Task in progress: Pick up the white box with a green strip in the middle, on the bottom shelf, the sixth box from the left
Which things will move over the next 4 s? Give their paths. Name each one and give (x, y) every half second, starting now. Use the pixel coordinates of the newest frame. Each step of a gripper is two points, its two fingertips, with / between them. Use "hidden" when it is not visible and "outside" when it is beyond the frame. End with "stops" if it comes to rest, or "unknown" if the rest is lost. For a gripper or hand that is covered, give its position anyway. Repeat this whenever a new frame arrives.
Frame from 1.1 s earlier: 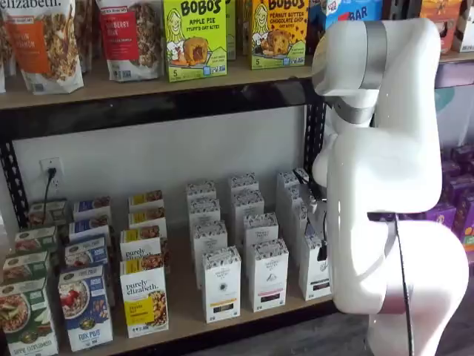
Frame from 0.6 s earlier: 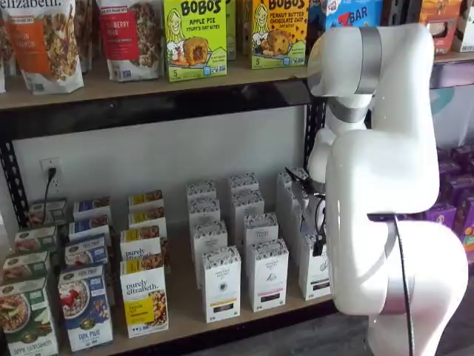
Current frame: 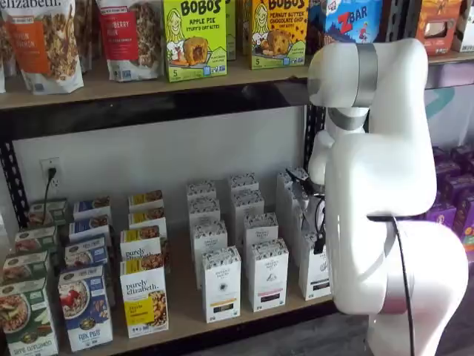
white box with green strip: (317, 266) (317, 266) (317, 266) (317, 266) (317, 266) (317, 269) (316, 273) (313, 284) (310, 284)
robot gripper: (307, 240)/(336, 234) (305, 246)/(335, 241) (305, 251)/(335, 245) (305, 251)/(334, 245) (305, 251)/(333, 245) (304, 253)/(332, 248) (303, 256)/(331, 251) (299, 266)/(329, 260) (296, 265)/(326, 260)

